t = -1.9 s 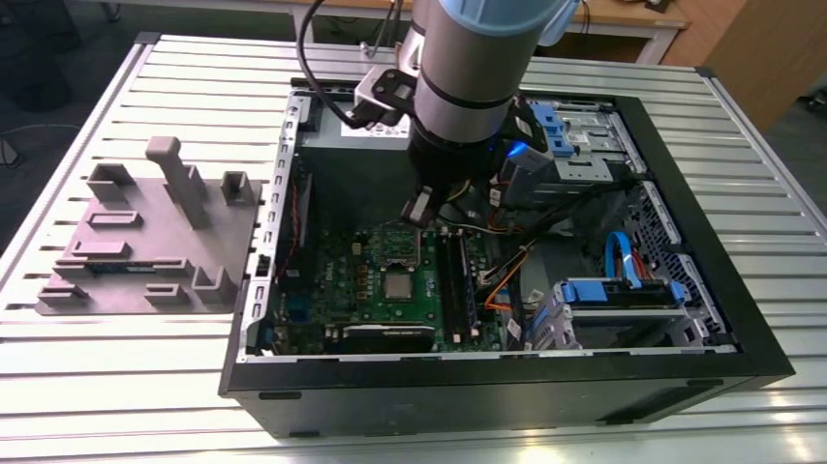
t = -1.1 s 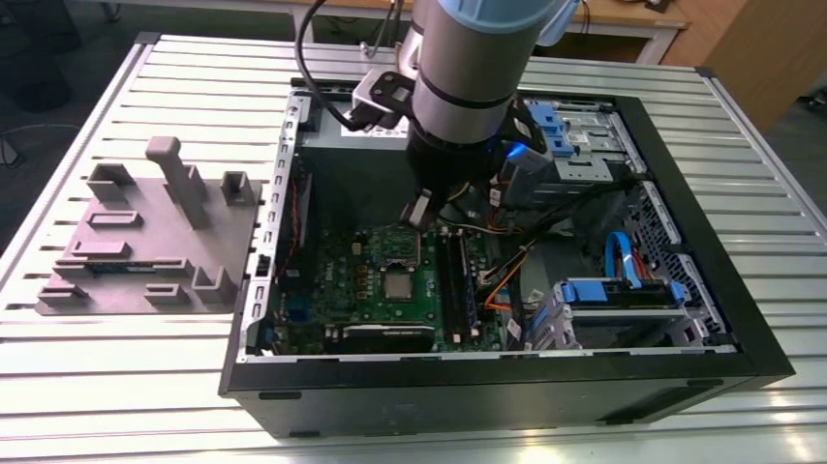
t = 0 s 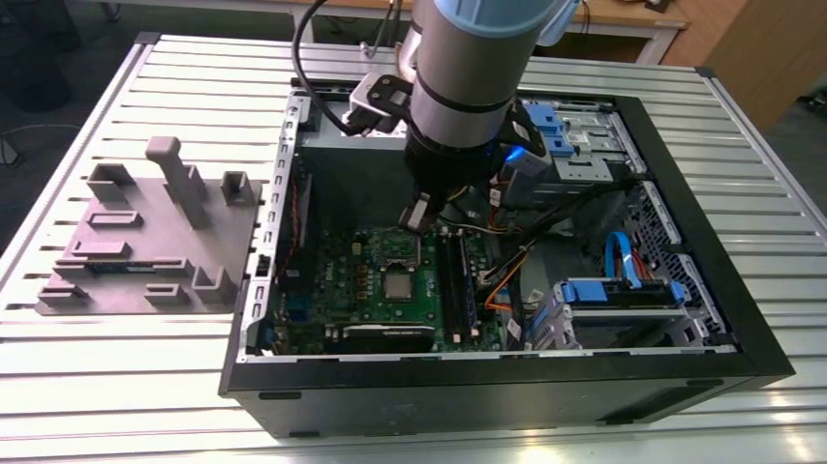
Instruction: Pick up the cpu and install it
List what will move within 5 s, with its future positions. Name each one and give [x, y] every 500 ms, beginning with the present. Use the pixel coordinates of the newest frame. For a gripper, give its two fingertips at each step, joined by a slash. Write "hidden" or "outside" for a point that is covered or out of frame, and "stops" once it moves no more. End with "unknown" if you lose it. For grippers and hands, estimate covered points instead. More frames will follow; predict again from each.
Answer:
metal CPU socket load plate: [398, 249] [398, 250] [398, 251] [398, 254] [398, 256] [398, 259] [398, 267] [398, 284] stops
gripper: [428, 228]/[428, 228] [428, 229]/[428, 229] [428, 231]/[428, 231] [428, 233]/[428, 233] [429, 236]/[429, 236] [429, 241]/[429, 241] [429, 243]/[429, 243] [429, 245]/[429, 245] [423, 246]/[423, 246] stops

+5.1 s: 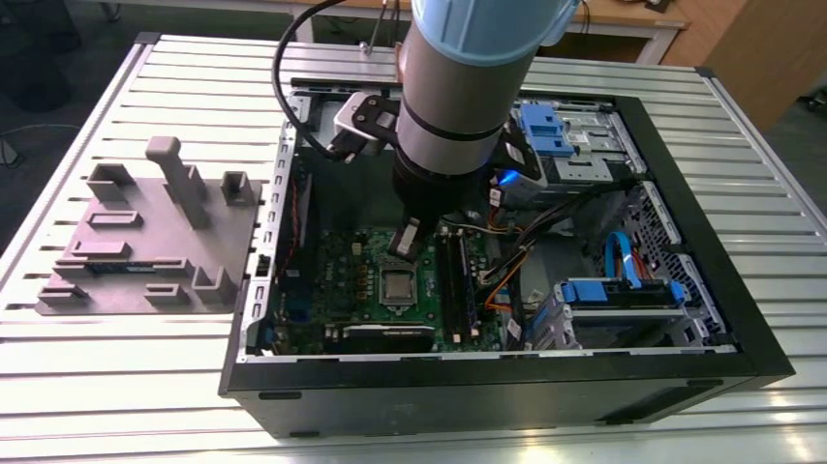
gripper: [420, 248]/[420, 248] [420, 248]/[420, 248] [420, 248]/[420, 248] [433, 249]/[433, 249] [441, 245]/[441, 246] [443, 240]/[443, 241] [444, 234]/[444, 234] [444, 230]/[444, 230] stops

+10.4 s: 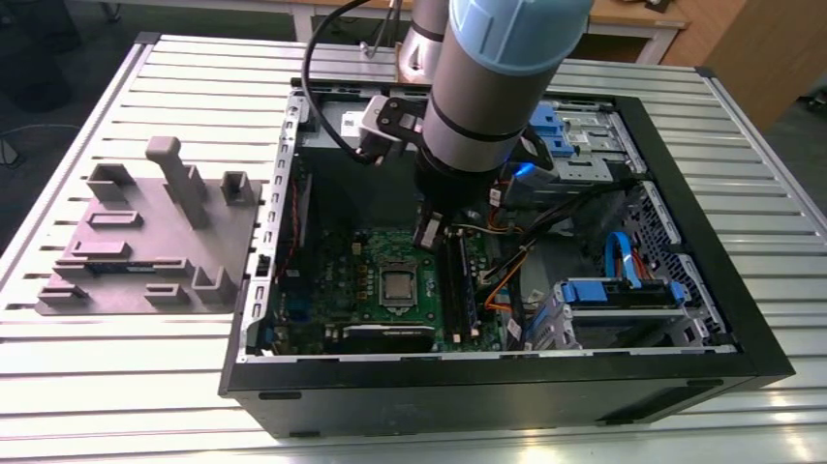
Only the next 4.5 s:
gripper: [433, 239]/[433, 239] [432, 240]/[432, 240] [432, 244]/[432, 244] [431, 247]/[431, 247] [431, 247]/[431, 247] [431, 248]/[431, 248] [430, 252]/[430, 252] stops

